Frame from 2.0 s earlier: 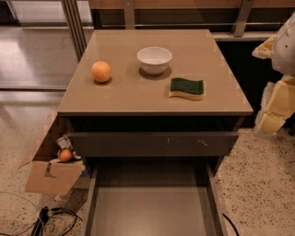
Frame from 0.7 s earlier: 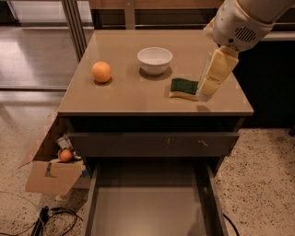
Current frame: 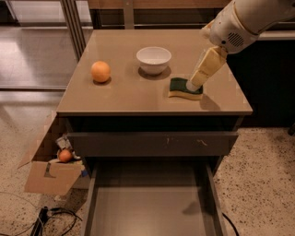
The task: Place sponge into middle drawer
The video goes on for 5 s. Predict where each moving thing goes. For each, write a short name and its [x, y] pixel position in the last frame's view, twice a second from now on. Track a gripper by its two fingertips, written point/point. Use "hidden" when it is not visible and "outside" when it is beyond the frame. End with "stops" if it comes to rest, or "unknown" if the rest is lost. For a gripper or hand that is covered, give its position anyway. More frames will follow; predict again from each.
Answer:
green and yellow sponge: [186, 89] [186, 89] [186, 89] [186, 89] [186, 89] [184, 89] [182, 89] [182, 89] [182, 89] [188, 84] [208, 75]
robot gripper: [191, 88]/[201, 31] [196, 90]/[209, 38] [196, 95]/[210, 47] [192, 102]/[207, 58] [189, 108]/[204, 68] [188, 104]/[199, 77] [187, 100]/[195, 85] [187, 100]/[195, 85] [188, 100]/[195, 85] [195, 96]/[202, 80] [215, 90]/[223, 71]

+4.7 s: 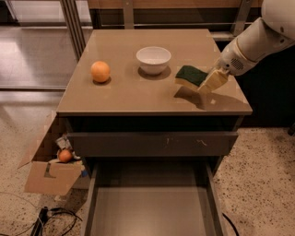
green and yellow sponge: [194, 79] [216, 73] [224, 82] [223, 95] [218, 99] [201, 131] [185, 164] [175, 180] [166, 187] [158, 192] [152, 189]
robot gripper: [201, 92]/[208, 75] [222, 89]/[230, 70] [231, 100]/[239, 78] [231, 113]/[239, 89] [225, 118]/[233, 93] [210, 150]/[216, 125] [194, 182]/[199, 156] [183, 197]/[188, 172] [173, 204]/[178, 180] [163, 207]/[169, 185] [156, 204]/[163, 184]

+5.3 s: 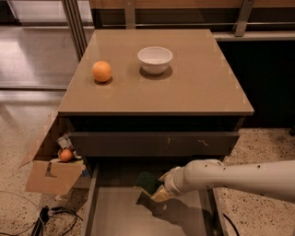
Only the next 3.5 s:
green and yellow sponge: [150, 185] [150, 184] [149, 189] [148, 196] stops
robot gripper: [154, 199]/[160, 180] [154, 197]/[160, 178] [153, 201]/[159, 183] [151, 208]/[157, 189] [152, 212]/[158, 193] [152, 212]/[158, 193] [152, 212]/[158, 192] [152, 223]/[165, 182]

